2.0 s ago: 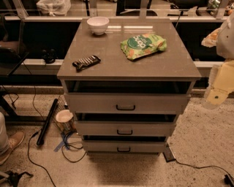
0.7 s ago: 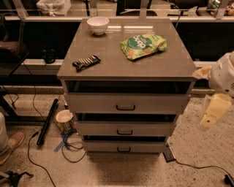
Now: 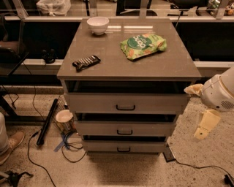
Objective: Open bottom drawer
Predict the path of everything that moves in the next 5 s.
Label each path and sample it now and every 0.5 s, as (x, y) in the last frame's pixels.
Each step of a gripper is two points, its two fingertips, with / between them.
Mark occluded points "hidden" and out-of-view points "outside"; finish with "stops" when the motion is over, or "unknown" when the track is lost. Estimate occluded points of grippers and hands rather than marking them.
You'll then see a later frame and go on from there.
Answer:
robot gripper with yellow fingers: (184, 90)/(196, 141) (180, 99)/(191, 147) (172, 110)/(184, 155) (162, 124)/(171, 164) (156, 131)/(164, 169) (153, 136)/(160, 172) (150, 141)/(156, 175) (149, 143)/(156, 178) (148, 143)/(155, 177) (147, 143)/(153, 177) (146, 144)/(152, 177)

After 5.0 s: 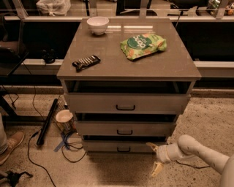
robot gripper with yellow fingers: (146, 144)/(152, 177) (144, 143)/(150, 176) (143, 142)/(148, 174) (142, 140)/(146, 171) (140, 137)/(144, 168) (141, 138)/(144, 168) (144, 138)/(145, 168) (145, 138)/(145, 166) (144, 138)/(144, 161) (144, 139)/(142, 154) (143, 141)/(142, 151)

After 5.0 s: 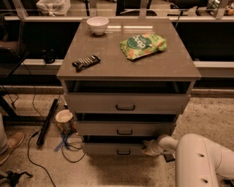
gray drawer with black handle: (124, 134) (124, 134) (124, 134) (124, 134) (124, 136) (124, 136) (124, 136) (124, 137) (124, 138) (124, 144) (124, 145)
robot gripper with yellow fingers: (143, 141)/(142, 151) (143, 141)/(142, 151) (143, 141)/(142, 151) (143, 142)/(142, 153) (142, 143)/(142, 157) (142, 140)/(143, 165) (143, 138)/(144, 167) (142, 141)/(144, 168) (142, 145)/(143, 165) (142, 152)/(142, 166) (142, 153)/(142, 165)

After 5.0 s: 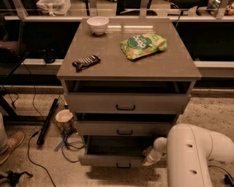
gray drawer with black handle: (124, 145) (124, 147) (124, 148) (124, 148) (124, 148) (124, 148) (124, 148) (124, 148) (124, 148) (124, 148) (124, 151)
robot gripper with yellow fingers: (142, 153)/(142, 165) (142, 157)/(142, 168) (142, 157)/(142, 170) (142, 156)/(142, 171) (142, 152)/(143, 174) (143, 150)/(143, 172) (142, 154)/(142, 159) (143, 152)/(143, 155) (145, 151)/(145, 152) (148, 154)/(148, 155) (149, 157)/(149, 159)

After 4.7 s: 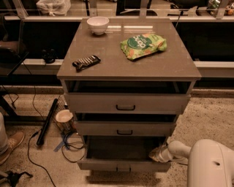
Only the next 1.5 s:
gray drawer with black handle: (124, 148) (124, 152) (124, 156) (124, 159)
robot gripper with yellow fingers: (149, 154)/(149, 156) (148, 159)/(149, 161) (148, 163)/(148, 165) (148, 166)/(148, 168)

